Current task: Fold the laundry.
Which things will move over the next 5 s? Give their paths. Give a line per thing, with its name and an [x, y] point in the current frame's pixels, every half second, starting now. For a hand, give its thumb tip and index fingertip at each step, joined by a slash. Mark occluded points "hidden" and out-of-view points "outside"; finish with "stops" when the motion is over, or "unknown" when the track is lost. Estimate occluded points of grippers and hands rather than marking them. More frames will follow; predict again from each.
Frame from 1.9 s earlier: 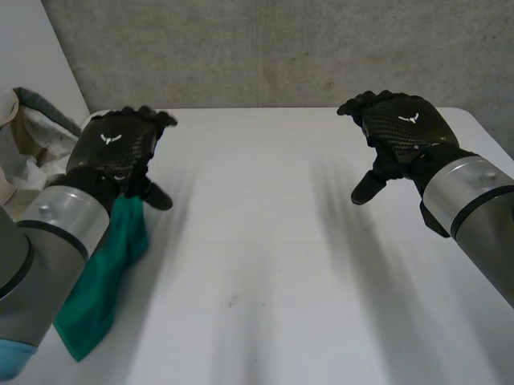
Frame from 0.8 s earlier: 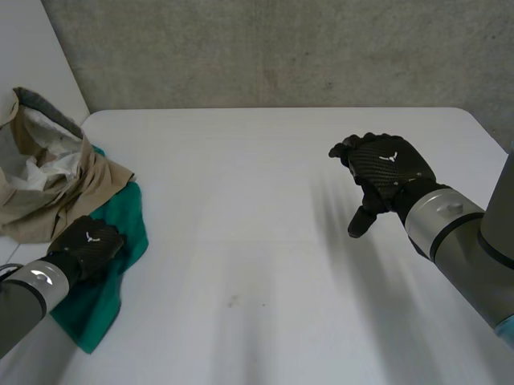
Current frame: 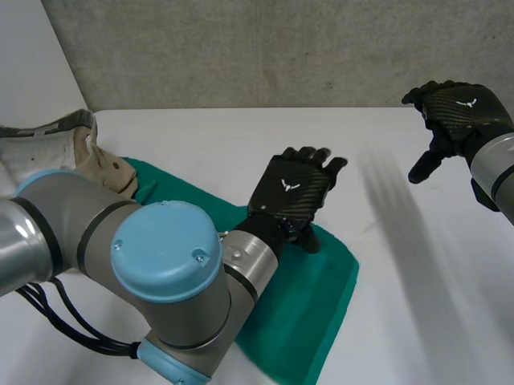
green towel: [233, 253] [233, 253] [233, 253] [230, 253] [225, 246] [240, 246] [240, 245] [248, 239] [296, 229] [320, 221] [322, 218]
khaki shorts: [56, 176] [56, 176] [55, 189] [40, 191] [38, 192] [51, 204] [52, 210] stops
left robot hand: [315, 249]/[345, 162] [165, 237]/[181, 168] [107, 237]/[121, 204] [35, 213]/[41, 178] [23, 219]/[29, 184] [72, 231]/[85, 176] [73, 230]/[86, 173] [83, 227]/[97, 168] [158, 216]/[179, 148] [223, 218]/[245, 165] [250, 221]/[267, 189]
right robot hand: [413, 179]/[404, 101] [349, 279]/[308, 208] [275, 319]/[234, 246] [230, 320]/[196, 252] [239, 282]/[217, 249] [430, 195]/[414, 168] [271, 252]/[246, 191] [286, 242]/[271, 219] [360, 212]/[343, 191] [385, 185]/[366, 161] [380, 176]/[358, 147]

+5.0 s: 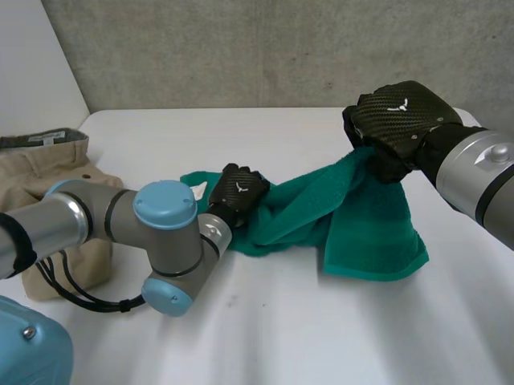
green towel: [322, 218] [326, 210] [325, 206] [314, 214] [304, 225] [299, 224] [293, 224] [295, 232] [294, 239] [290, 238] [290, 237]
left robot hand: [250, 221]/[267, 189] [256, 232]/[275, 197] [238, 214]/[256, 181] [197, 185]/[209, 157] [185, 199]/[196, 169] [185, 199]/[196, 170] [179, 208]/[190, 181] [178, 223]/[190, 197] [184, 226]/[195, 198] [184, 228]/[195, 199] [184, 231]/[196, 203]
right robot hand: [380, 176]/[358, 147] [379, 162]/[360, 133] [381, 159]/[362, 134] [372, 181]/[348, 146] [349, 243]/[324, 179] [355, 278]/[340, 226] [400, 232]/[384, 209] [425, 237]/[403, 201] [399, 272]/[379, 213] [389, 291]/[374, 234] [394, 300]/[376, 242]

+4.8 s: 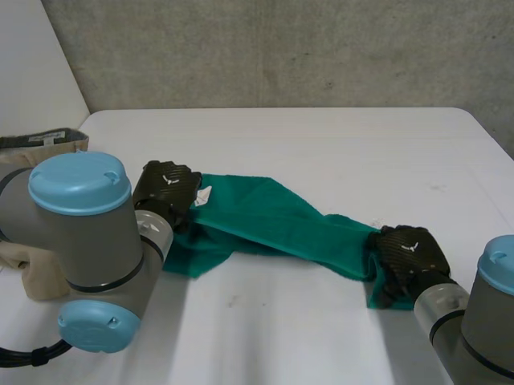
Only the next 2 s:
left robot hand: [184, 229]/[195, 200] [185, 236]/[196, 207] [186, 243]/[198, 215] [177, 233]/[190, 205] [177, 235]/[190, 207]
right robot hand: [383, 302]/[371, 247] [410, 296]/[383, 235] [437, 289]/[395, 224] [390, 281]/[377, 219] [395, 274]/[385, 245]

